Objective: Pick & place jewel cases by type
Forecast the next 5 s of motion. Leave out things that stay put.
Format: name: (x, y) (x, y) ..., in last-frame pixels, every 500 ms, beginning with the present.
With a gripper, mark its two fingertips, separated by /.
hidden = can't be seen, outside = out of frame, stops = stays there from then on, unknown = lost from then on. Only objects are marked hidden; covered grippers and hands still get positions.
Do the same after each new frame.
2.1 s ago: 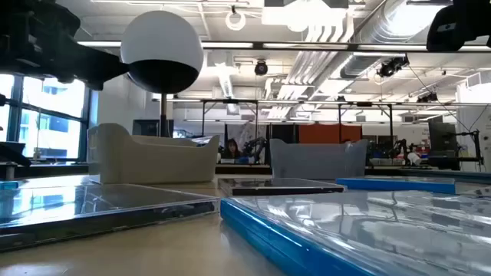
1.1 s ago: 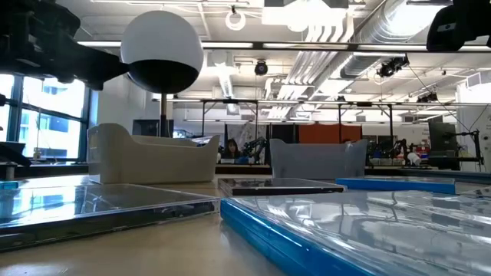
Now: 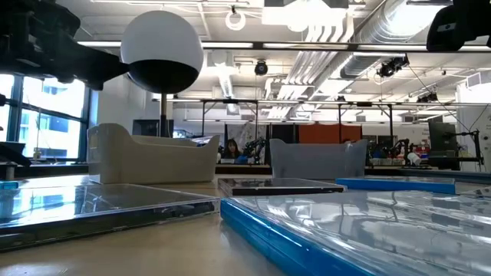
robot's left gripper: (130, 61)/(119, 53) (130, 61)/(119, 53) (130, 61)/(120, 53) (134, 62)/(132, 54) (134, 61)/(132, 52) (134, 54)/(130, 39) (132, 72)/(131, 53) (132, 36)/(122, 17) (160, 12)/outside (223, 79)/(230, 59) (217, 153)/(235, 138)
robot's right gripper: outside outside outside outside outside outside/(473, 1) outside/(467, 7) outside (416, 18)/(404, 25) (379, 34)/(368, 42) (370, 148)/(351, 141)

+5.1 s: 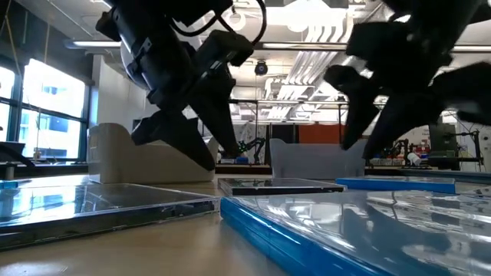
clear jewel case with black tray: (278, 186) (278, 186) (272, 186) (265, 185) (276, 180) (281, 162) (285, 178) (286, 184) (286, 177) (289, 155) (294, 135)
blue plastic-wrapped disc case: (376, 228) (376, 228) (376, 228) (376, 228) (376, 228) (376, 228) (376, 228) (368, 230) (359, 231) (354, 230) (349, 230)
robot's left gripper: (217, 153)/(236, 139) (217, 170)/(238, 159) (226, 179)/(247, 168) (238, 175)/(257, 161) (243, 169)/(261, 152) (243, 163)/(261, 143) (233, 172)/(251, 150) (229, 177)/(249, 158) (232, 176)/(253, 157) (244, 167)/(266, 145) (247, 168)/(268, 147)
robot's right gripper: (362, 160)/(342, 150) (340, 190)/(315, 175) (323, 186)/(295, 169) (324, 179)/(294, 159) (341, 182)/(307, 161) (341, 149)/(304, 132) (423, 164)/(361, 148) (401, 173)/(346, 152) (376, 197)/(327, 165) (320, 161)/(295, 131) (330, 156)/(309, 130)

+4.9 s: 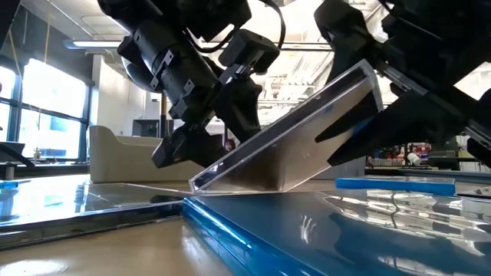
clear jewel case with black tray: (292, 136) (305, 129) (285, 109) (214, 72) (172, 79) (165, 120) (169, 126) hidden hidden hidden hidden
robot's left gripper: (247, 168)/(268, 147) (249, 165)/(268, 145) (263, 50)/(271, 19) outside outside outside outside outside outside (32, 135)/(35, 111) (85, 160)/(98, 145)
robot's right gripper: (329, 158)/(305, 129) (339, 148)/(333, 142) (327, 130)/(324, 127) (209, 59)/(209, 56) (184, 84)/(184, 81) (176, 124)/(175, 121) (180, 129)/(177, 119) (186, 122)/(182, 109) (202, 113)/(193, 95) (149, 98)/(137, 81) (176, 160)/(164, 138)

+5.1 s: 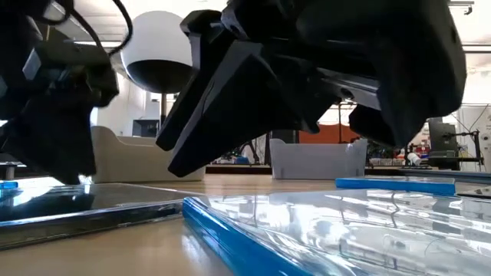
clear jewel case with black tray: (86, 210) (84, 212) (80, 215) (71, 196) (70, 154) (79, 139) (72, 136) (72, 125) (82, 118) (109, 103) (146, 117)
blue plastic-wrapped disc case: (349, 230) (349, 230) (370, 230) (375, 230) (416, 234) (470, 240) stops
robot's left gripper: (76, 174)/(89, 162) (71, 177)/(87, 160) (65, 189)/(83, 172) (74, 184)/(94, 163) (97, 161)/(117, 132) (113, 168)/(134, 145) (120, 166)/(141, 142) (120, 167)/(141, 144) (150, 105)/(165, 76) outside outside
robot's right gripper: (176, 163)/(164, 141) (174, 165)/(154, 142) (180, 219)/(153, 184) (174, 209)/(148, 175) (176, 133)/(164, 106) (183, 141)/(167, 114) (165, 114)/(162, 103) (169, 116)/(166, 110) (185, 95)/(182, 88) (197, 83)/(197, 77) (200, 77)/(199, 74)

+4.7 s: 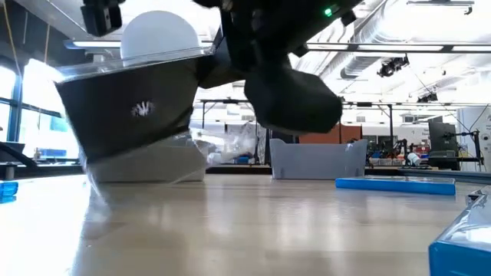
clear jewel case with black tray: (137, 117) (152, 117) (143, 109) (152, 123) (150, 140) stops
robot's right gripper: (205, 80)/(204, 75) (200, 75)/(200, 72) (183, 70)/(183, 67) (186, 99)/(186, 93) (199, 106)/(196, 94) (174, 128)/(172, 117) (152, 123)/(150, 113) (155, 125)/(152, 115) (148, 137)/(146, 127) (157, 140)/(155, 130) (156, 133)/(156, 127)

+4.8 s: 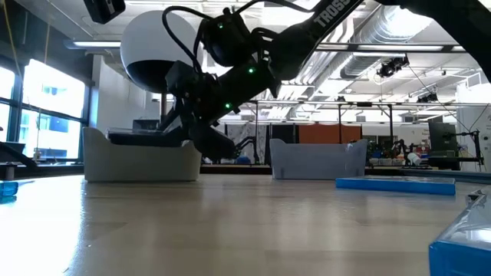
clear jewel case with black tray: (146, 143) (149, 140) (152, 138) (162, 132) (157, 130) (138, 131) (134, 131) (145, 136) (144, 142) (137, 146) (137, 146)
robot's right gripper: (157, 139)/(156, 130) (157, 128)/(157, 126) (163, 121)/(163, 118) (182, 109)/(182, 106) (188, 107)/(187, 103) (153, 118)/(154, 113) (144, 112)/(145, 107) (159, 122)/(159, 115) (169, 127)/(168, 117) (193, 103)/(191, 91) (335, 74)/(328, 68)

